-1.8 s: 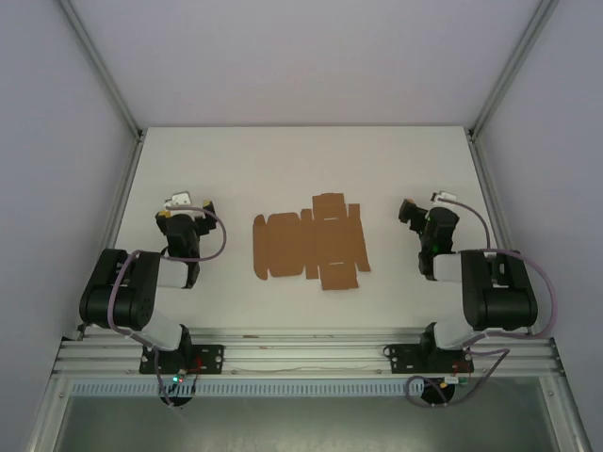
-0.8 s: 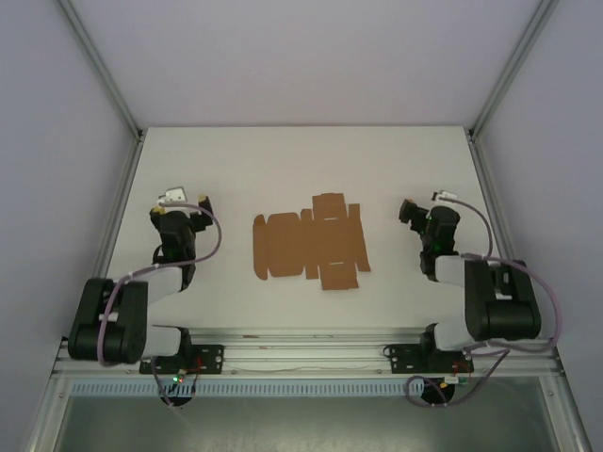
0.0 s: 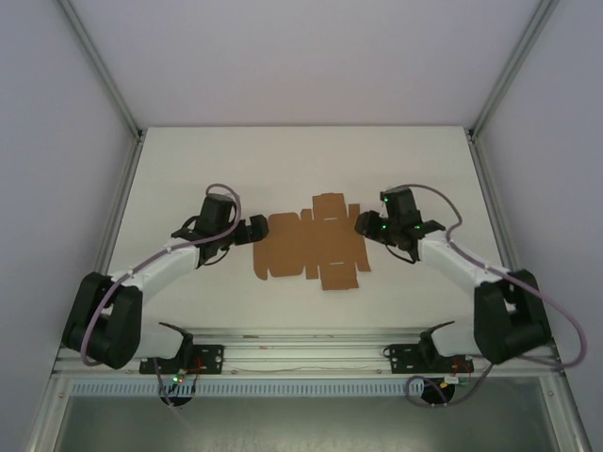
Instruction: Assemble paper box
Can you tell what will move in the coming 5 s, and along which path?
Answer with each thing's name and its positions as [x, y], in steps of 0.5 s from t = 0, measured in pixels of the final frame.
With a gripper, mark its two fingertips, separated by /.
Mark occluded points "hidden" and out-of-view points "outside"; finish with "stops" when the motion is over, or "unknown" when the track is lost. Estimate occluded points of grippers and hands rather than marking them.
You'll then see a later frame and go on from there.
brown cardboard box: [314, 243] [315, 242] [315, 241] [318, 238] [321, 234] [320, 205] [322, 190] [329, 201] [335, 217] [330, 234] [317, 255]
robot's left gripper: [237, 229]/[265, 224] [252, 244]/[277, 238] [258, 242]/[280, 236] [279, 227]/[294, 222] [289, 224]/[289, 224] [287, 199]/[288, 199] [279, 194]/[279, 195] [270, 194]/[271, 195] [236, 213]/[265, 213] [237, 218]/[267, 217] [264, 205]/[291, 202]
robot's right gripper: [354, 225]/[364, 226] [350, 240]/[355, 241] [350, 240]/[355, 241] [351, 240]/[356, 241] [351, 239]/[356, 240] [368, 203]/[391, 203] [369, 204]/[374, 201] [373, 205]/[373, 205] [361, 224]/[361, 224] [359, 219]/[360, 218] [338, 224]/[339, 222]

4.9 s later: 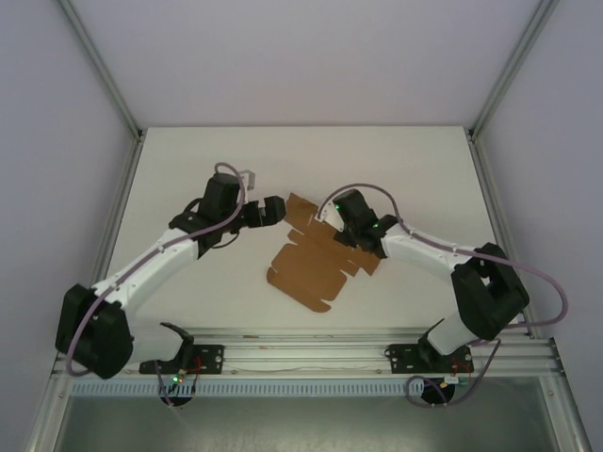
brown cardboard box: [318, 255] [314, 253] [310, 251] [306, 250] [306, 246] [305, 242] [304, 239] [303, 239] [304, 238] [308, 236] [311, 233]
robot's left gripper: [256, 208]/[285, 206] [291, 206]/[310, 200] [301, 207]/[313, 203] [305, 203]/[317, 198] [239, 217]/[261, 211] [251, 235]/[269, 232] [249, 220]/[266, 218] [264, 213]/[278, 212] [281, 220]/[290, 218] stops
robot's right gripper: [340, 223]/[341, 220] [331, 216]/[331, 215] [328, 214]/[328, 213] [327, 214]/[327, 213] [331, 216]/[331, 215] [331, 211]/[331, 210] [331, 211]/[331, 211] [331, 212]/[331, 212] [332, 210]/[332, 209] [334, 207]/[334, 206] [336, 204]/[336, 204]

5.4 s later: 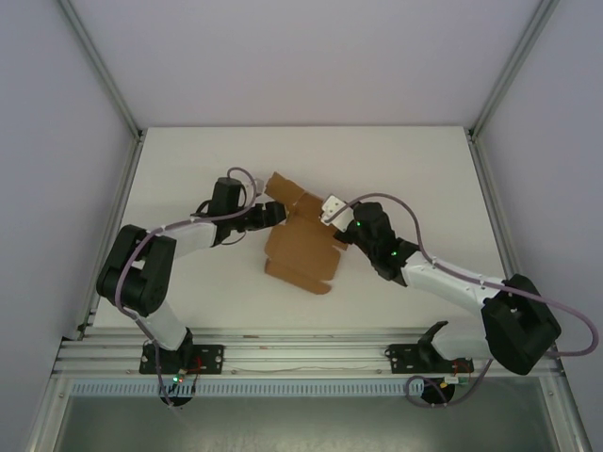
brown cardboard box: [304, 234] [300, 241] [300, 239] [300, 239] [301, 239] [301, 235] [301, 233] [304, 234] [310, 241] [319, 245] [324, 234]
robot's left gripper: [276, 216]/[290, 213] [267, 220]/[283, 218] [253, 219]/[273, 217] [277, 216]/[287, 216] [288, 218]/[290, 218] [286, 220]/[287, 220] [287, 224]/[288, 224] [288, 224]/[288, 224] [284, 223]/[290, 226] [246, 213]/[272, 215] [220, 202]/[248, 194]
robot's right gripper: [333, 207]/[333, 207] [330, 212]/[330, 212] [330, 213]/[330, 212] [328, 213]/[328, 213] [326, 215]/[326, 214] [332, 211]/[335, 205] [349, 208]/[360, 188] [338, 220]/[344, 204] [340, 211]/[340, 211] [339, 206]/[339, 206] [333, 200]/[333, 199]

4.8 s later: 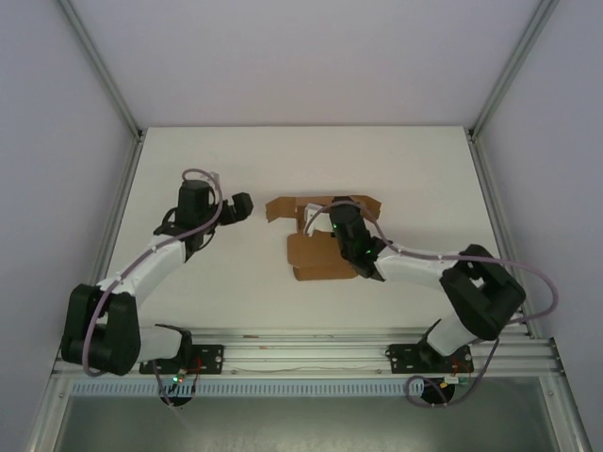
brown cardboard box: [323, 234] [324, 234] [326, 234] [326, 236] [327, 239] [326, 244] [324, 249] [328, 258] [331, 264] [331, 264] [328, 260]
robot's left gripper: [220, 204]/[249, 199] [240, 206]/[266, 202] [271, 213]/[288, 216] [289, 213]/[301, 218] [298, 216]/[307, 220] [300, 215]/[301, 216] [305, 220]/[306, 220] [316, 229]/[317, 229] [318, 232]/[319, 232] [314, 231]/[321, 236] [319, 225]/[321, 227]
robot's right gripper: [335, 198]/[335, 198] [331, 198]/[331, 198] [334, 199]/[333, 199] [334, 204]/[334, 204] [334, 208]/[334, 208] [334, 221]/[335, 209] [336, 213]/[363, 186] [324, 226]/[339, 207] [321, 227]/[332, 214] [320, 230]/[328, 222] [320, 230]/[327, 223]

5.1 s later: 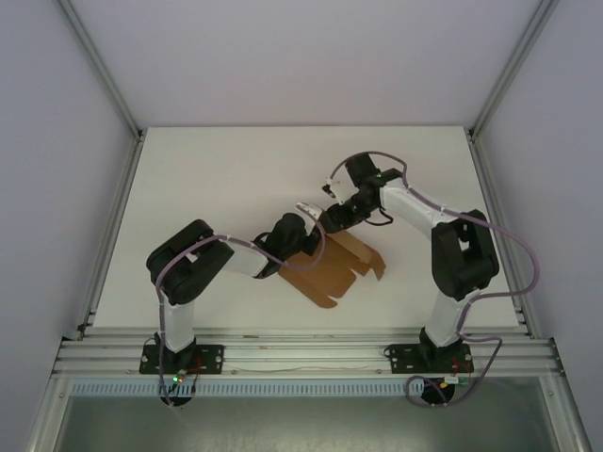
brown cardboard box: [327, 259] [320, 242] [314, 232] [310, 231] stops
robot's left gripper: [321, 223]/[321, 224] [306, 210]/[307, 210] [302, 208]/[303, 208] [297, 201]/[298, 201] [297, 201]/[298, 201] [281, 208]/[283, 208] [282, 206]/[283, 206] [282, 206]/[283, 205] [281, 200]/[282, 200] [276, 204]/[278, 204] [279, 206]/[281, 206]
robot's right gripper: [321, 230]/[328, 223] [339, 211]/[363, 190] [350, 211]/[360, 202] [347, 204]/[347, 203] [349, 203]/[349, 202] [345, 212]/[375, 190] [335, 209]/[363, 188] [324, 201]/[352, 184] [347, 216]/[379, 202] [361, 231]/[393, 220] [351, 223]/[383, 211]

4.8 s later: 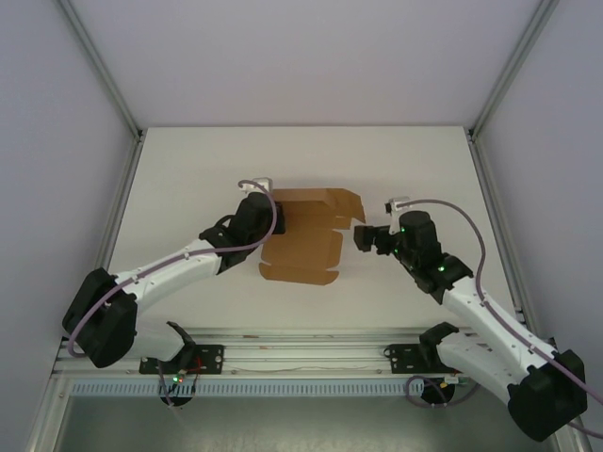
robot's right gripper: [356, 231]/[388, 219] [349, 221]/[380, 208] [358, 225]/[390, 213] [346, 221]/[373, 207] [337, 211]/[369, 199] [350, 211]/[384, 197] [372, 202]/[401, 191] [344, 225]/[355, 211] [326, 218]/[337, 206] [318, 210]/[332, 197] [327, 189]/[327, 189]

